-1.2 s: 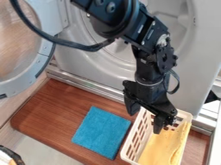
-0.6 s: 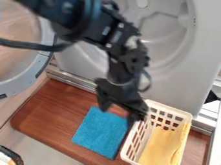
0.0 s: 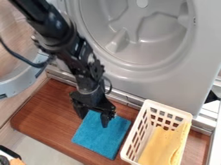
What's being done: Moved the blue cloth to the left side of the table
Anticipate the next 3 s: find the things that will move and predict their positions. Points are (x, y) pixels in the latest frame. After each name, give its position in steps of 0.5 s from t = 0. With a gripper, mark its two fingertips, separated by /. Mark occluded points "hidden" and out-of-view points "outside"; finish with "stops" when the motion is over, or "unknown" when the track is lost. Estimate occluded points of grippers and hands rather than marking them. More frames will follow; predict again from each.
blue cloth: (102, 132) (102, 132) (102, 132) (92, 126) (77, 117) (67, 111) (73, 112)
black robot gripper: (83, 119)/(105, 127) (92, 119)/(114, 128) (99, 123)/(120, 133) (91, 119)/(109, 128) (76, 110)/(93, 119) (65, 101)/(81, 109) (70, 90)/(88, 98)

